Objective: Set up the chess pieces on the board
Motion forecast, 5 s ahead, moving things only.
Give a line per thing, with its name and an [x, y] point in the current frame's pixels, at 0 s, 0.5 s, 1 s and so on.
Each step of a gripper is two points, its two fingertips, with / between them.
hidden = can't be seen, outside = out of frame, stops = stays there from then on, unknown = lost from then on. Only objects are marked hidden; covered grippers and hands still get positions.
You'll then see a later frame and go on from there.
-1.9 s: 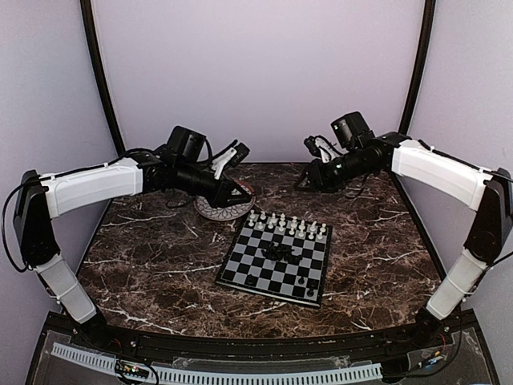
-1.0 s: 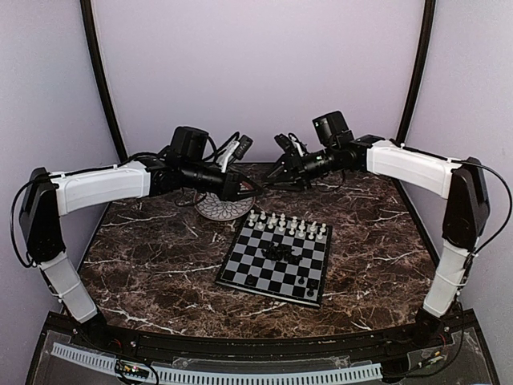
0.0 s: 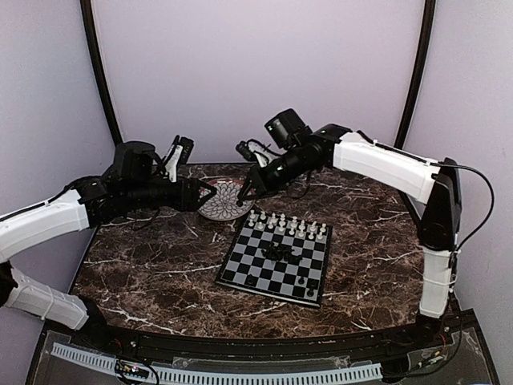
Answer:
black chess rook: [240, 202] [225, 260] [225, 269] [226, 271] stops
robot's left gripper: [200, 186]/[216, 191] [158, 187]/[177, 186] [150, 189]/[171, 188] [149, 191]/[170, 190] [149, 191]/[170, 190] [151, 192]/[171, 191] [151, 192]/[172, 192] [195, 202]/[208, 203] [213, 200]/[226, 200] stops
robot's right gripper: [240, 199]/[242, 198] [225, 256]/[226, 254] [225, 265]/[227, 264] [223, 271]/[225, 269] [223, 271]/[225, 269] [224, 272]/[226, 270] [225, 267]/[231, 262] [281, 225]/[286, 222] [281, 242]/[286, 239] [278, 242]/[282, 240] [279, 244]/[280, 243]

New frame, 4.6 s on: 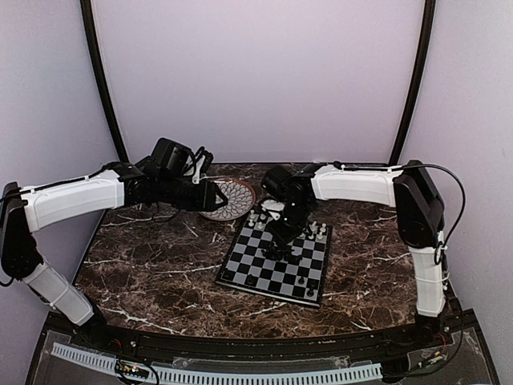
black chess pawn: [275, 245] [276, 242] [278, 244] [285, 268] [289, 275] stops
robot's right gripper: [278, 244]/[282, 242] [279, 243]/[280, 243] [279, 234]/[280, 233] [288, 267]/[289, 267] [288, 273]/[289, 272] [288, 276]/[288, 275] [285, 276]/[290, 270] [281, 236]/[286, 234] [281, 245]/[285, 242] stops

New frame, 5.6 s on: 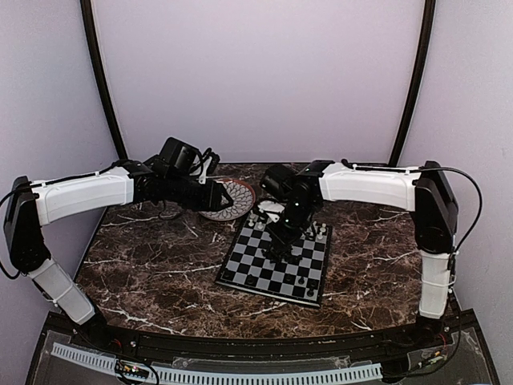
black chess pawn: [280, 248] [278, 262] [276, 270] stops
robot's left gripper: [220, 203]/[233, 203] [220, 204]/[233, 204] [220, 205]/[232, 205] [220, 205]/[232, 205] [220, 206]/[233, 205] [220, 206]/[233, 205] [234, 220]/[246, 223] [248, 233]/[259, 238] [247, 233]/[259, 238] [245, 237]/[256, 241] [244, 237]/[256, 241]
robot's right gripper: [277, 248]/[278, 247] [274, 265]/[275, 264] [274, 269]/[275, 268] [274, 270]/[275, 269] [276, 272]/[277, 271] [273, 274]/[279, 269] [289, 224]/[295, 221] [298, 249]/[303, 246] [294, 255]/[299, 252] [282, 255]/[286, 253] [283, 256]/[288, 253]

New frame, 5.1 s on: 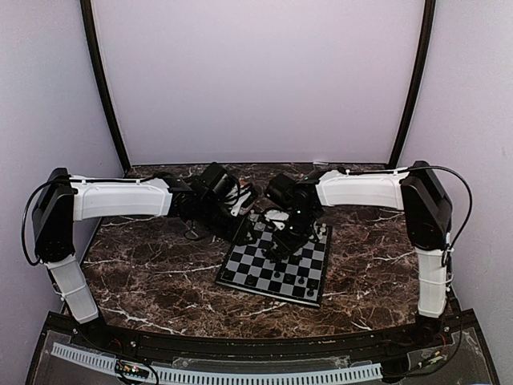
black chess pawn: [275, 255] [277, 253] [273, 253] [265, 266] [262, 271] [260, 271] [258, 269] stops
robot's left gripper: [244, 237]/[256, 241] [243, 237]/[255, 242] [227, 234]/[240, 238] [207, 230]/[220, 232] [206, 231]/[219, 233] [206, 231]/[219, 233] [206, 231]/[219, 233] [206, 231]/[219, 233] [206, 231]/[219, 233] [210, 231]/[223, 233] [220, 225]/[232, 227]
robot's right gripper: [283, 255]/[287, 252] [282, 251]/[283, 250] [273, 252]/[274, 251] [265, 268]/[266, 267] [261, 272]/[265, 268] [258, 271]/[264, 265] [260, 267]/[263, 265] [256, 266]/[258, 265] [255, 270]/[259, 266] [270, 238]/[276, 234] [284, 243]/[290, 239]

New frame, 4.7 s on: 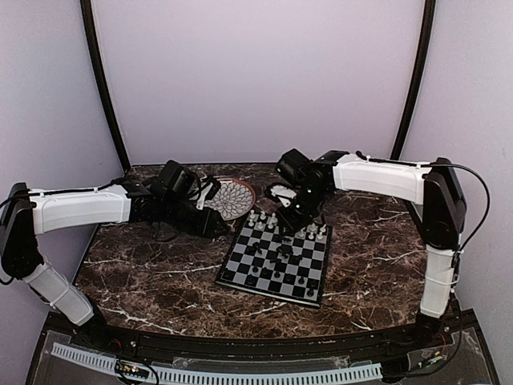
tall black chess piece: [284, 240] [284, 240] [284, 240] [282, 240] [272, 243] [264, 243] [259, 239] [255, 236] [254, 236] [253, 230] [257, 187]
robot's left gripper: [216, 229]/[228, 230] [221, 226]/[232, 228] [223, 227]/[233, 229] [223, 227]/[234, 229] [223, 228]/[234, 229] [235, 231]/[245, 228] [244, 233]/[251, 229] [246, 234]/[251, 230] [248, 233]/[251, 229] [247, 230]/[250, 228] [248, 185]/[250, 182]
robot's right gripper: [281, 234]/[287, 231] [285, 240]/[291, 236] [281, 237]/[288, 232] [281, 243]/[288, 238] [279, 245]/[281, 243] [260, 238]/[262, 236] [255, 239]/[257, 237] [254, 238]/[255, 237] [252, 239]/[254, 237] [257, 235]/[264, 229] [283, 186]/[292, 190]

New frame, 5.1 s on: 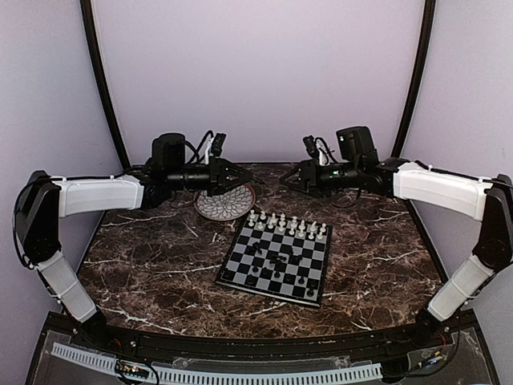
tall black chess piece: [257, 180] [263, 171] [266, 172] [269, 172] [272, 189] [263, 248] [264, 269] [263, 276] stops
robot's left gripper: [249, 178]/[250, 176] [254, 169]/[255, 165] [260, 174]/[261, 170] [265, 173]/[265, 169] [243, 175]/[249, 166] [205, 191]/[218, 186] [201, 195]/[214, 190] [197, 203]/[210, 199] [196, 207]/[208, 202] [197, 209]/[210, 204] [202, 212]/[214, 207]
robot's right gripper: [280, 182]/[289, 186] [270, 175]/[274, 183] [269, 170]/[271, 177] [272, 173]/[272, 175] [276, 183]/[278, 184] [269, 257]/[271, 255] [268, 270]/[270, 267] [266, 276]/[268, 274] stops

